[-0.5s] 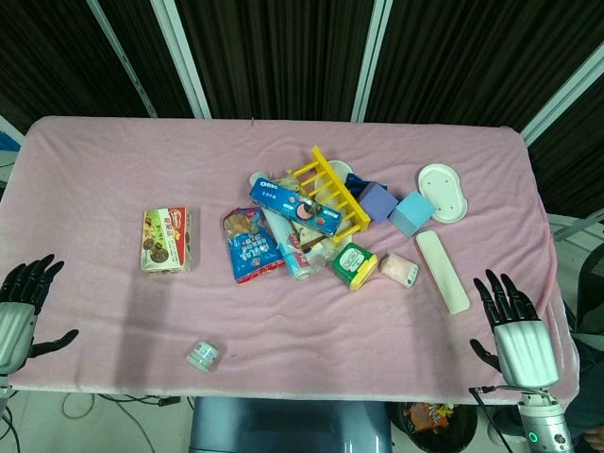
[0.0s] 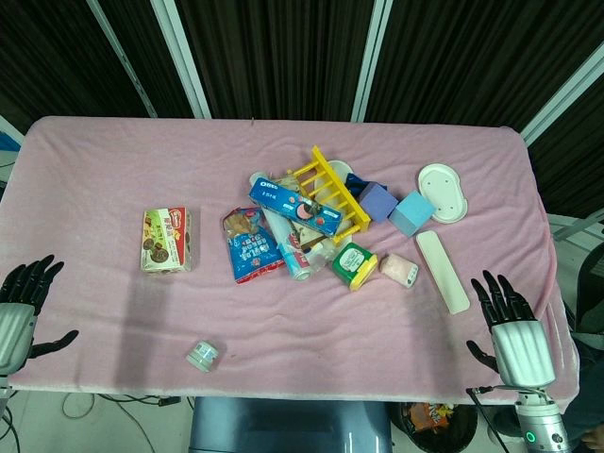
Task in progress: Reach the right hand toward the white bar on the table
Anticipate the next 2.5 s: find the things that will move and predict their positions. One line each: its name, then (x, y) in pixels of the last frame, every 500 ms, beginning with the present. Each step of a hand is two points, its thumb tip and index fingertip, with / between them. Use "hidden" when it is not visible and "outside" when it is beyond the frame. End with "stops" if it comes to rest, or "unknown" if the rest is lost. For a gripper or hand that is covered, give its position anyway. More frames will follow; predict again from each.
right robot hand: (467, 342)/(473, 279) (442, 337)/(449, 273) (410, 310)/(414, 248) (416, 295)/(422, 238) (429, 290)/(439, 241) (435, 288)/(444, 250)

